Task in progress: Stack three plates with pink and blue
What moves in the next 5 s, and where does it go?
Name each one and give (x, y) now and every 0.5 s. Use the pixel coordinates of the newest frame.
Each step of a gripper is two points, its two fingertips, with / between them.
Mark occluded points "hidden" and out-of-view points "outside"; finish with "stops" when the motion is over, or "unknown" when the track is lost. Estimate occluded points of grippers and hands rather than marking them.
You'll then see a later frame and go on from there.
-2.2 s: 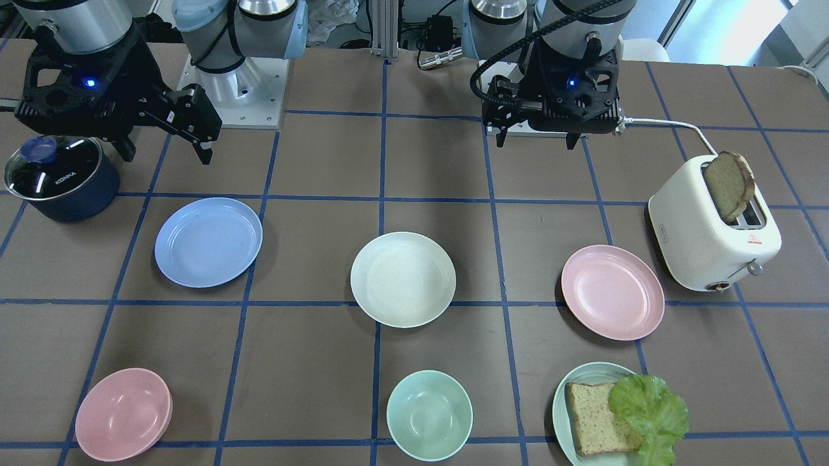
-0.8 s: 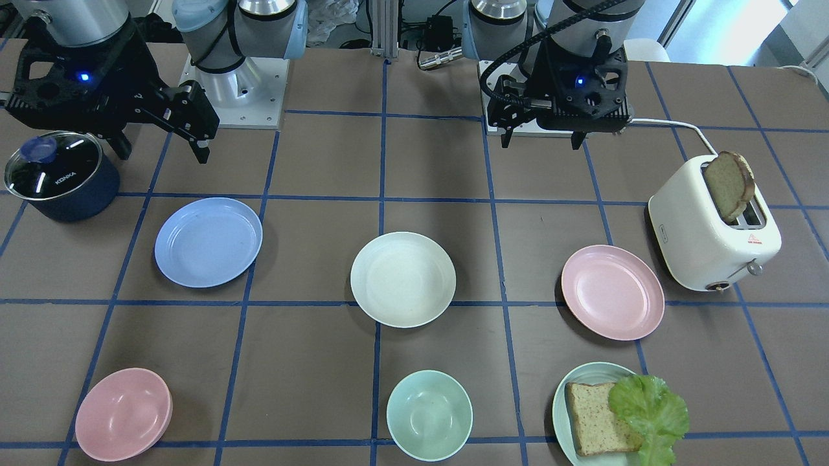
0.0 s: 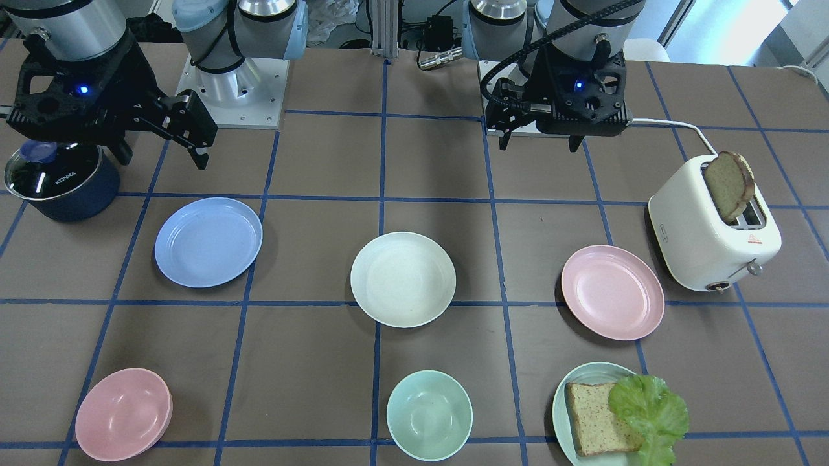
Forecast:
blue plate: (209, 242) (209, 242) (209, 242) (209, 242) (209, 242) (209, 242) (209, 242) (209, 242) (200, 249) (190, 258) (183, 264)
pink plate: (613, 293) (613, 293) (613, 293) (613, 293) (613, 293) (613, 293) (613, 293) (611, 294) (583, 291) (549, 287) (499, 282)
robot's left gripper: (568, 148)/(504, 146) (570, 150)/(506, 148) (579, 179)/(517, 178) (580, 240)/(528, 240) (571, 277)/(524, 277) (571, 287)/(527, 288) (567, 289)/(540, 290) (565, 290)/(551, 290) (555, 289)/(553, 289) (524, 285)/(522, 285) (442, 280)/(440, 280)
robot's right gripper: (202, 164)/(133, 160) (191, 167)/(122, 163) (184, 170)/(114, 166) (172, 197)/(106, 191) (154, 231)/(99, 227) (155, 234)/(108, 229) (171, 234)/(132, 229) (172, 243)/(149, 240) (164, 245)/(161, 245) (151, 253)/(149, 252) (127, 254)/(125, 254)

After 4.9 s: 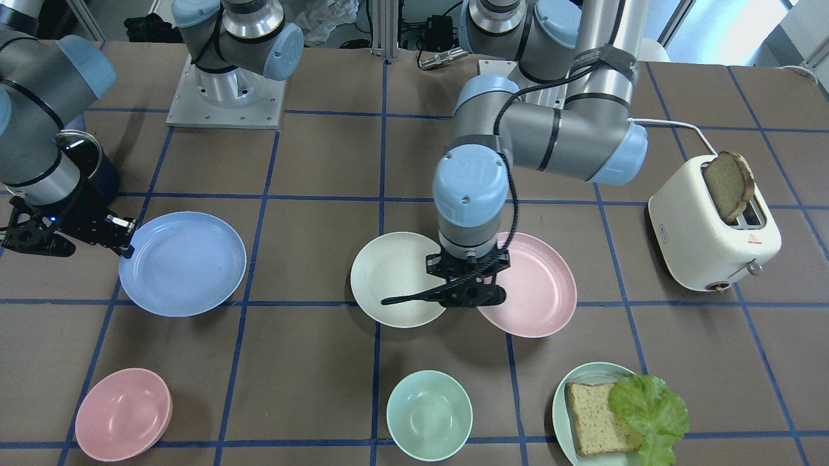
blue plate: (183, 264) (184, 265) (184, 265) (186, 265) (194, 265) (232, 264) (292, 270) (351, 277) (384, 277) (393, 272) (402, 267)
pink plate: (525, 285) (437, 277) (414, 274) (406, 275) stops
robot's left gripper: (471, 281)/(469, 281) (381, 275)/(379, 276) (359, 270)/(357, 271) (371, 267)/(346, 269) (424, 260)/(371, 264) (493, 214)/(433, 215) (547, 162)/(483, 160) (564, 162)/(502, 160) stops
robot's right gripper: (132, 254)/(130, 254) (129, 256)/(127, 256) (129, 257)/(127, 257) (128, 257)/(126, 257) (135, 258)/(133, 258) (176, 258)/(174, 258) (241, 257)/(238, 257) (307, 262)/(305, 262) (334, 271)/(332, 271) (338, 269)/(335, 269) (349, 259)/(346, 258)

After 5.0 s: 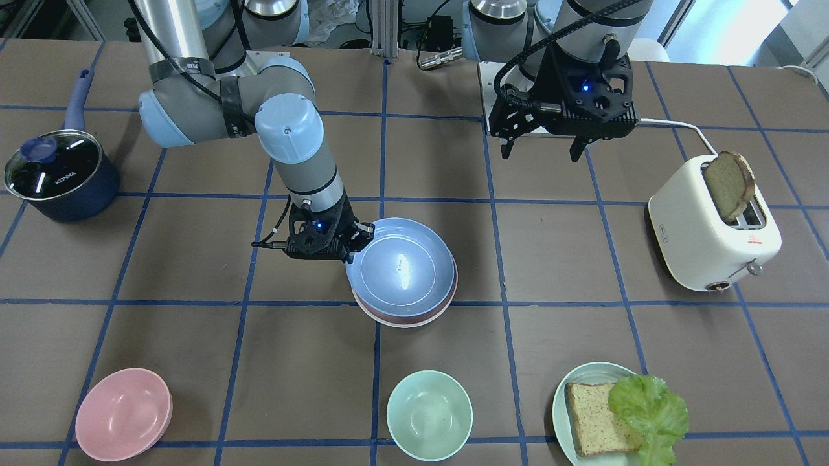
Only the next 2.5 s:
robot's right gripper: (348, 259)/(346, 259) (355, 256)/(349, 256) (337, 279)/(294, 278) (270, 269)/(212, 270) (244, 208)/(177, 210) (236, 183)/(167, 187)

